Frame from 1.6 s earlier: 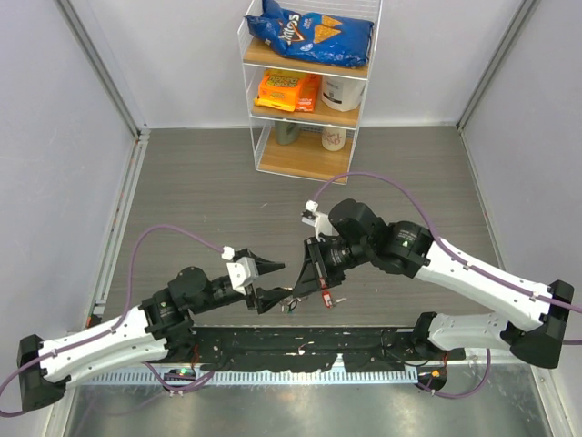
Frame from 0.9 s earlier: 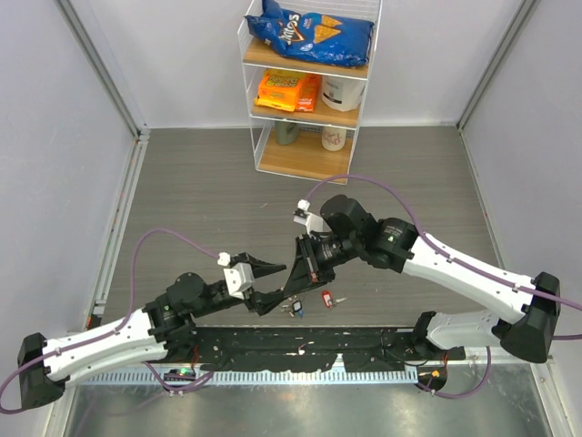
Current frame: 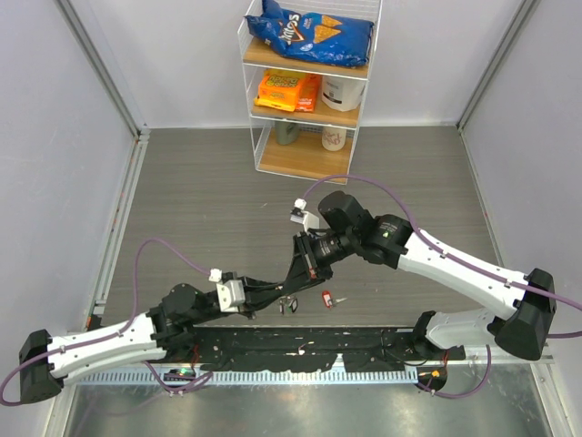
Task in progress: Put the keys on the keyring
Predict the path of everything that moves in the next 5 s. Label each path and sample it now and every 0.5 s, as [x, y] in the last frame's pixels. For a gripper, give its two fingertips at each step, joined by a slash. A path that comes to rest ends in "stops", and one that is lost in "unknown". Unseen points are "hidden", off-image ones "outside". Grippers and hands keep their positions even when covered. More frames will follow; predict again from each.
keyring with bunch of keys: [287, 301] [285, 293] [284, 285] [288, 283] [290, 281] [289, 278] [289, 278] [290, 281] [285, 274] [284, 278] [274, 276]
robot's left gripper: [290, 286]/[291, 287] [287, 284]/[287, 285] [284, 274]/[285, 275] [286, 256]/[286, 256] [290, 257]/[290, 257] [287, 257]/[288, 257] [287, 257]/[287, 257] [287, 257]/[287, 257] [286, 260]/[288, 262] [278, 264]/[284, 277] [281, 262]/[288, 280]
robot's right gripper: [284, 293]/[284, 293] [281, 286]/[287, 286] [303, 265]/[310, 259] [304, 257]/[310, 245] [292, 261]/[297, 248] [286, 260]/[293, 248] [283, 261]/[288, 250] [283, 258]/[284, 256] [285, 257]/[285, 256] [286, 257]/[287, 256] [283, 263]/[284, 262]

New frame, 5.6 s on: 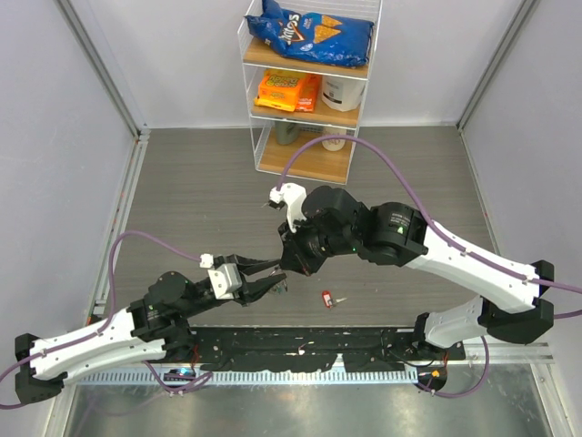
keyring with bunch of keys: [277, 281] [285, 293] [283, 291] [281, 289] [279, 285] [277, 280] [274, 275] [272, 270] [275, 274] [277, 275] [269, 272]
robot's left gripper: [282, 262]/[286, 274] [281, 260]/[286, 271] [282, 261]/[286, 269] [281, 260]/[285, 268] [276, 251]/[281, 260] [272, 249]/[277, 258] [272, 250]/[276, 256] [275, 252]/[275, 252] [276, 250]/[276, 250] stops
robot's right gripper: [283, 265]/[283, 264] [282, 264]/[283, 264] [282, 265]/[283, 264] [279, 264]/[280, 263] [276, 255]/[277, 254] [274, 253]/[275, 253] stops

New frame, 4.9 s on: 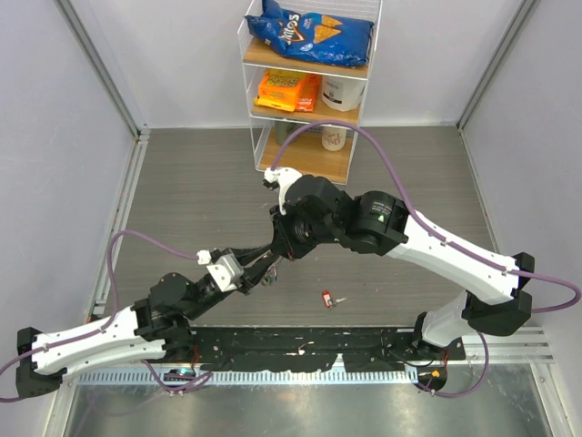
keyring with bunch of keys: [269, 272] [272, 269] [272, 274] [274, 271] [274, 270] [273, 269] [271, 271] [267, 270] [259, 264] [251, 258] [245, 254]
robot's left gripper: [274, 246]/[279, 253] [272, 246]/[277, 252] [273, 249]/[274, 250] [274, 250]/[274, 250] [275, 248]/[276, 251] [273, 247]/[277, 251] [274, 249]/[274, 249] [271, 250]/[271, 250] [267, 245]/[267, 245] [252, 234]/[252, 234] [243, 232]/[243, 232]
robot's right gripper: [274, 249]/[275, 249] [273, 249]/[274, 248] [272, 248]/[273, 248] [273, 248]/[274, 247] [274, 248]/[275, 247] [273, 248]/[274, 247] [273, 248]/[273, 247] [271, 247]/[272, 247] [273, 247]/[286, 238] [313, 259]/[331, 250] [320, 270]/[340, 262]

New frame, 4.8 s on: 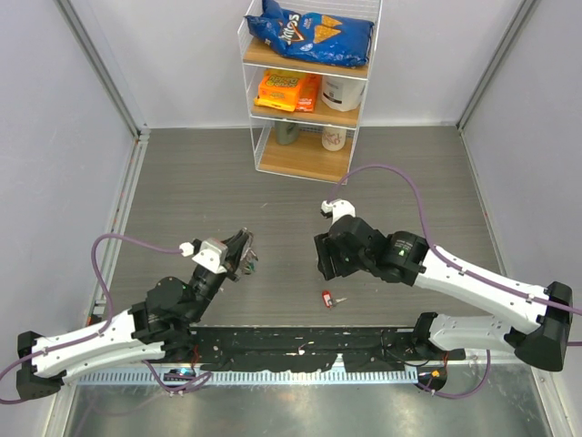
keyring with bunch of keys: [246, 255] [244, 254] [244, 254] [245, 255] [245, 255] [245, 256] [245, 256] [245, 256] [246, 256] [250, 259] [263, 268]
key with red tag: [331, 300] [331, 300] [331, 300] hidden [331, 300] [331, 300] [331, 300] [331, 300] [330, 300] [325, 303] [309, 315]
robot's left gripper: [246, 232]/[246, 232] [241, 232]/[241, 232] [242, 233]/[242, 233] [242, 234]/[242, 234] [242, 234]/[242, 234] [243, 234]/[243, 234] [243, 234]/[243, 234] [243, 234]/[243, 234] [244, 234]/[244, 234] [248, 236]/[248, 236] [263, 251]/[263, 251]
robot's right gripper: [321, 267]/[339, 259] [324, 274]/[344, 267] [331, 292]/[347, 288] [325, 307]/[337, 303] [326, 310]/[335, 308] [327, 311]/[335, 309] [330, 310]/[335, 309] [332, 309]/[335, 308] [334, 306]/[334, 306] [328, 299]/[328, 299] [311, 315]/[311, 314]

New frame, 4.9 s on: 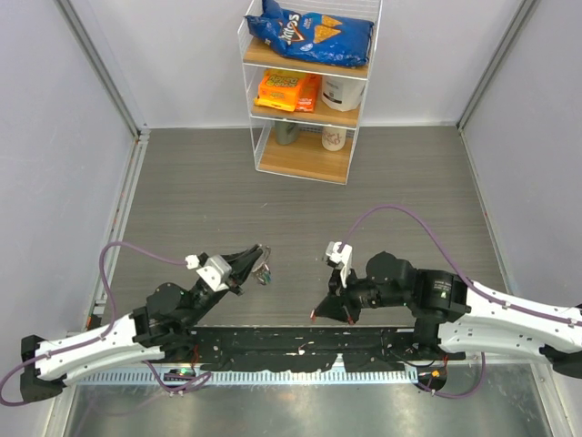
keyring with bunch of keys: [262, 267] [270, 277] [270, 283] [269, 292] stops
key with red tag: [314, 315] [285, 318] [265, 309] [262, 305] [259, 304] [257, 305] [257, 304] [255, 303] [254, 301] stops
robot's left gripper: [261, 248]/[261, 248] [268, 262]/[268, 262] [266, 273]/[266, 273] [265, 285]/[265, 285] stops
robot's right gripper: [316, 312]/[316, 312] [288, 314]/[288, 313] [268, 304]/[268, 304] [264, 296]/[264, 296] [263, 295]/[263, 295] [262, 295]/[262, 295] [262, 293]/[262, 293] stops

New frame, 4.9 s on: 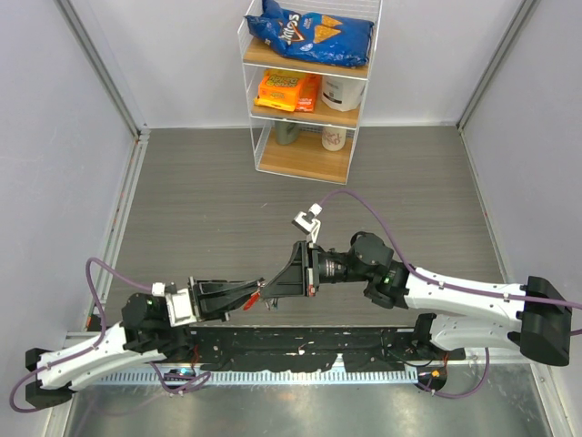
keyring with bunch of keys: [269, 296] [272, 298] [272, 297] [273, 298] [278, 305] [281, 305] [276, 288] [267, 277] [264, 271] stops
key with red tag: [253, 299] [252, 299] [253, 299] [259, 301] [268, 293] [283, 280] [313, 271] [331, 280] [332, 286] [334, 293] [334, 293]
robot's left gripper: [265, 286]/[265, 286] [267, 285]/[267, 285] [267, 286]/[267, 286] [271, 287]/[271, 287] [275, 301]/[275, 301] [278, 302]/[278, 302] [276, 278]/[276, 278] [268, 253]/[268, 253] [256, 245]/[256, 245] [259, 246]/[259, 246] [265, 253]/[265, 253]
robot's right gripper: [261, 290]/[261, 290] [259, 289]/[259, 289] [261, 291]/[261, 291] [265, 292]/[265, 292] [277, 277]/[277, 277] [280, 278]/[280, 277] [316, 264]/[316, 264] [334, 276]/[334, 276] [333, 278]/[338, 276] [298, 254]/[311, 245] [272, 252]/[280, 242]

